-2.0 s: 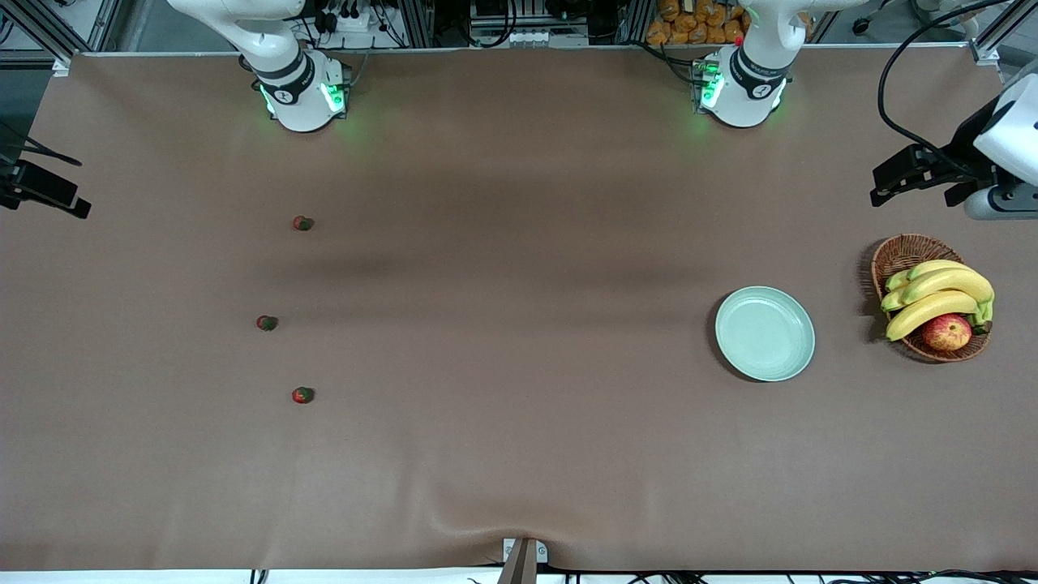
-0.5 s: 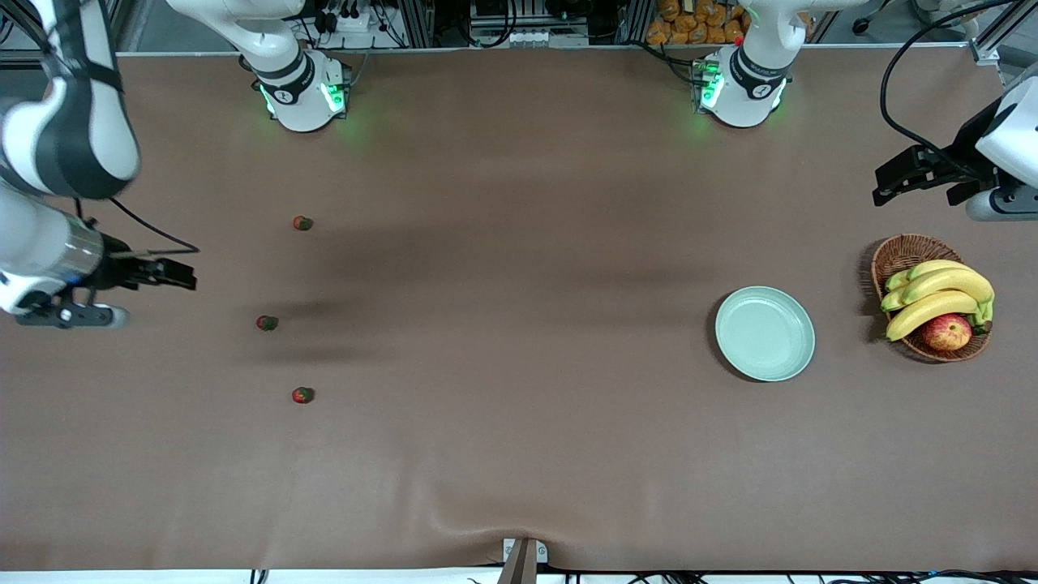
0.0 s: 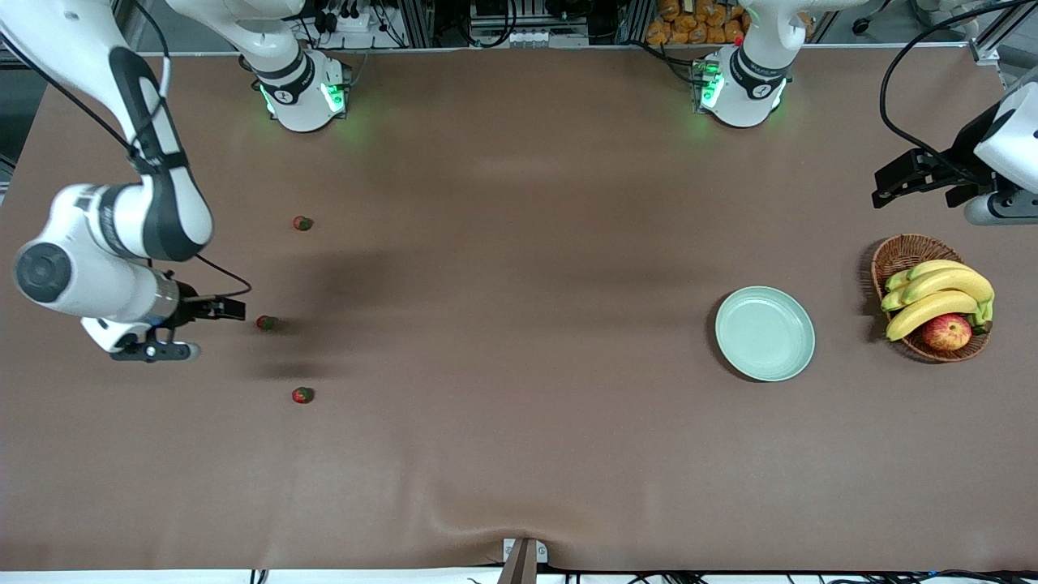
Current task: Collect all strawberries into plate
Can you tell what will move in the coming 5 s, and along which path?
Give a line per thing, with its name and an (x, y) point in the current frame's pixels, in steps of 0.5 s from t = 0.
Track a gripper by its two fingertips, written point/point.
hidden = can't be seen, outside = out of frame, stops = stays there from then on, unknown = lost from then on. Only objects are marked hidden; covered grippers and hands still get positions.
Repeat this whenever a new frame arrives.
robot's right gripper: (196, 317)/(242, 316) (221, 329)/(263, 328) (233, 325)/(274, 325) (241, 321)/(279, 321) (255, 321)/(270, 321) (259, 326)/(275, 325) (340, 327)/(358, 321) (451, 312)/(467, 302) (541, 301)/(555, 290) (579, 298)/(590, 286) (572, 307)/(594, 284)

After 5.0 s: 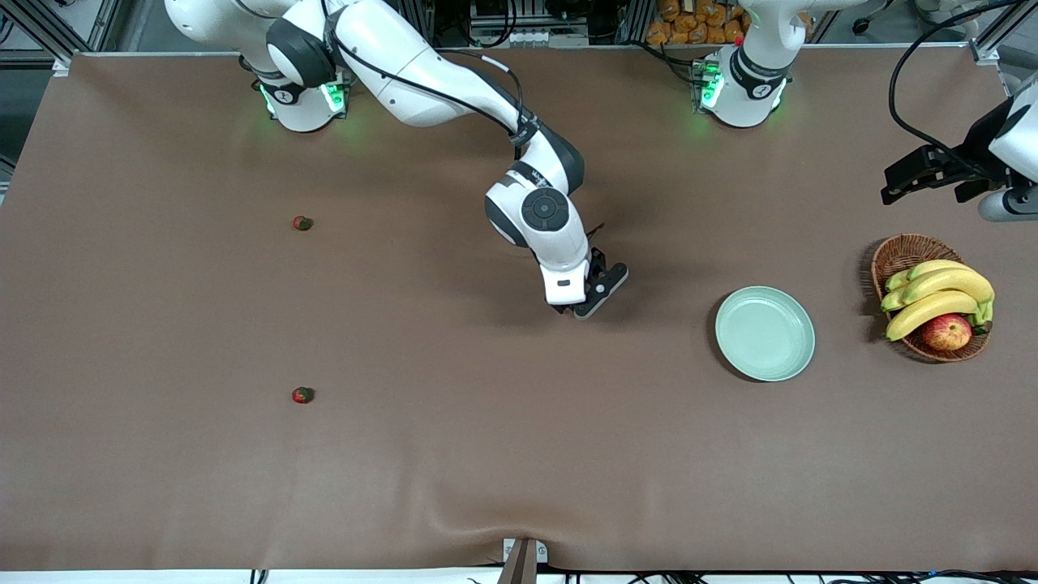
strawberry: hidden hidden (581, 298) hidden hidden hidden hidden hidden hidden hidden (754, 331)
robot's left gripper: (886, 199)/(954, 197) (886, 200)/(954, 197) (789, 242)/(850, 235) (627, 299)/(669, 273) (571, 308)/(594, 272) (573, 311)/(586, 273) (575, 310)/(584, 283) (589, 317)/(594, 304) (705, 338)/(715, 326) (770, 340)/(783, 329) (780, 358)/(813, 328)
robot's right gripper: (573, 306)/(594, 285) (564, 316)/(594, 286) (450, 357)/(492, 332) (318, 391)/(370, 379) (252, 377)/(303, 373) (257, 375)/(308, 371) (254, 375)/(303, 374) (262, 382)/(304, 390) (272, 383)/(312, 395) (273, 386)/(312, 398) (281, 388)/(310, 397)

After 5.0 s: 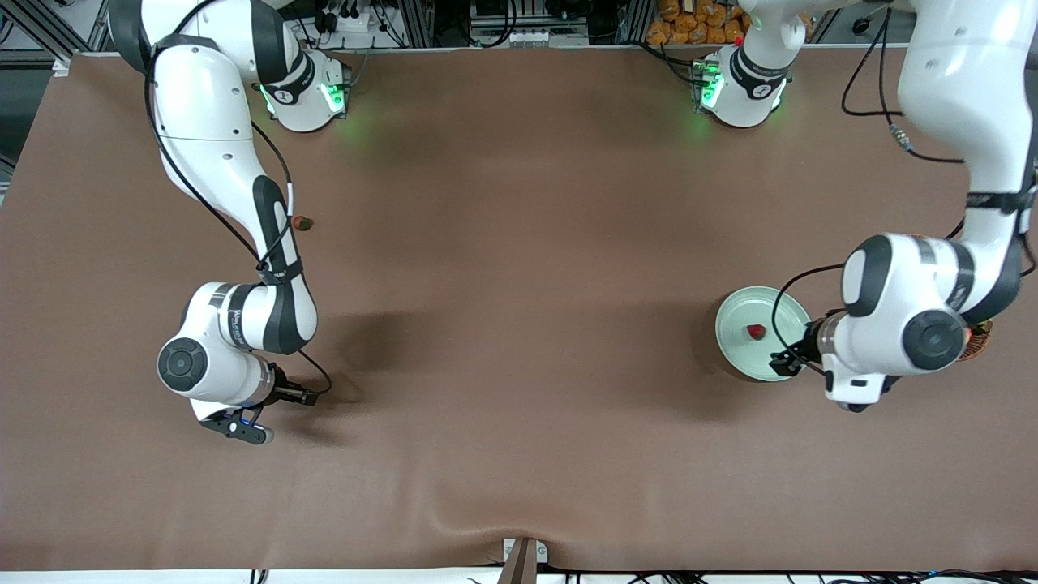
strawberry: (756, 331) (740, 334) (733, 333) stops
robot's left gripper: (777, 357)/(808, 329) (825, 318)/(875, 288) (884, 246)/(947, 230) (897, 210)/(966, 205) (893, 199)/(961, 195) (886, 202)/(954, 198) (861, 211)/(923, 209) (706, 282)/(758, 273) (576, 309)/(621, 297) (555, 324)/(594, 313) (560, 323)/(584, 317)
robot's right gripper: (279, 388)/(311, 398) (290, 392)/(304, 396) (331, 389)/(347, 391) (464, 350)/(480, 346) (557, 322)/(571, 316) (563, 321)/(581, 312) (531, 342)/(572, 324) (422, 366)/(469, 357) (307, 351)/(355, 351) (265, 293)/(307, 298) (263, 248)/(304, 255)

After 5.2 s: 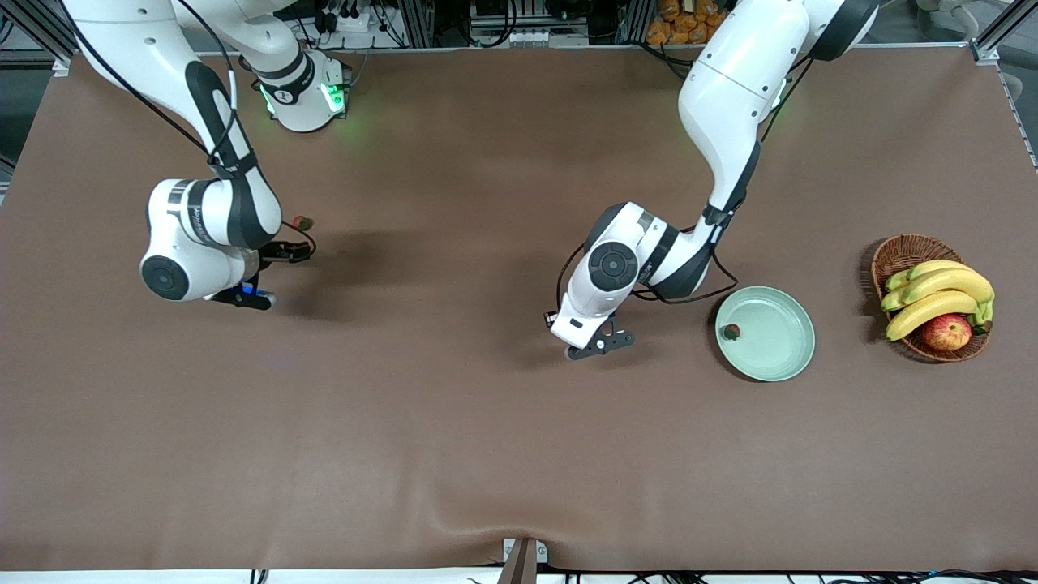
robot's left gripper: (562, 325)/(578, 321) (622, 338)/(638, 335) (786, 325)/(803, 324) (777, 339)/(792, 339) (787, 330)/(822, 328) (803, 291)/(857, 284) (832, 276)/(891, 268) (859, 268)/(920, 258) (865, 263)/(926, 252) (861, 263)/(922, 252) (843, 269)/(902, 258)
robot's right gripper: (265, 238)/(305, 245) (269, 222)/(306, 229) (273, 221)/(308, 227) (288, 218)/(322, 225) (296, 216)/(316, 220) (298, 221)/(311, 223) (301, 278)/(315, 277) (364, 329)/(380, 323) (461, 359)/(476, 350) (534, 344)/(547, 335) (541, 347)/(568, 328)

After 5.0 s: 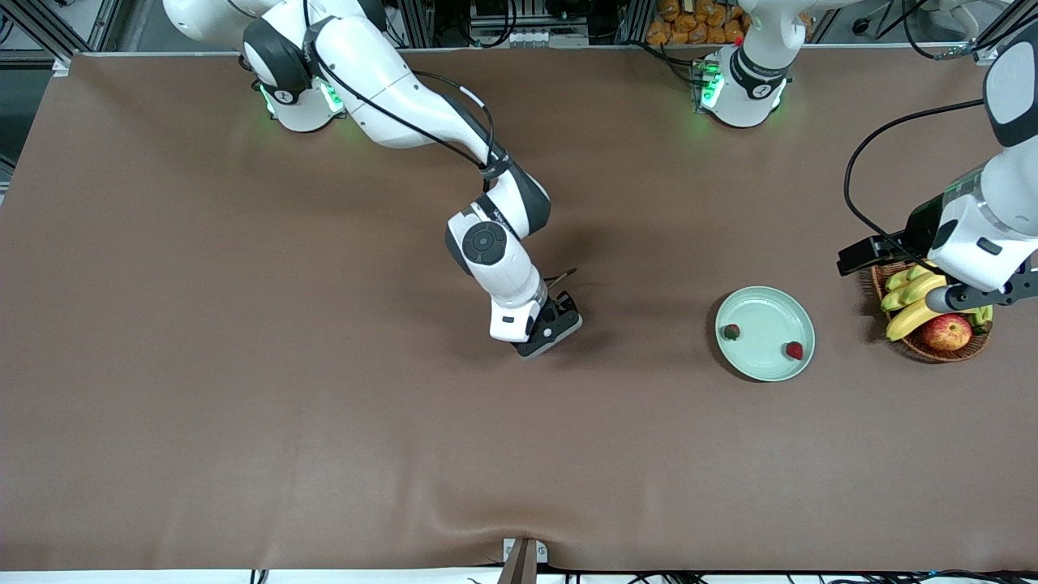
strawberry: hidden (555, 337) (555, 337) (555, 337) hidden hidden hidden hidden hidden hidden (756, 315)
robot's left gripper: (843, 270)/(901, 258) (769, 295)/(821, 279) (652, 328)/(696, 310) (561, 339)/(601, 320) (547, 346)/(581, 331) (541, 345)/(567, 333) (563, 354)/(576, 347) (701, 348)/(718, 342) (760, 343)/(776, 339) (760, 347)/(791, 340) (817, 326)/(874, 311)
robot's right gripper: (540, 348)/(568, 329) (469, 370)/(512, 348) (299, 372)/(347, 359) (157, 333)/(211, 325) (68, 257)/(128, 252) (53, 205)/(118, 205) (38, 200)/(107, 202) (34, 209)/(101, 211) (38, 212)/(105, 211) (47, 210)/(114, 208) (55, 208)/(122, 206)

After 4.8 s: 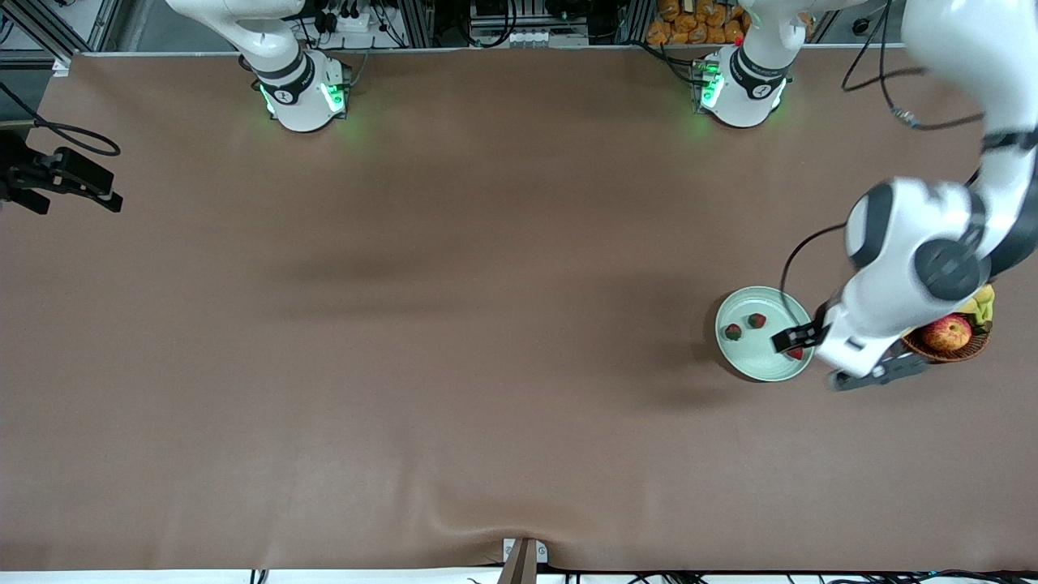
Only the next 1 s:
robot's left gripper: (784, 347)/(834, 335) (844, 271)/(908, 259) (857, 232)/(922, 225)

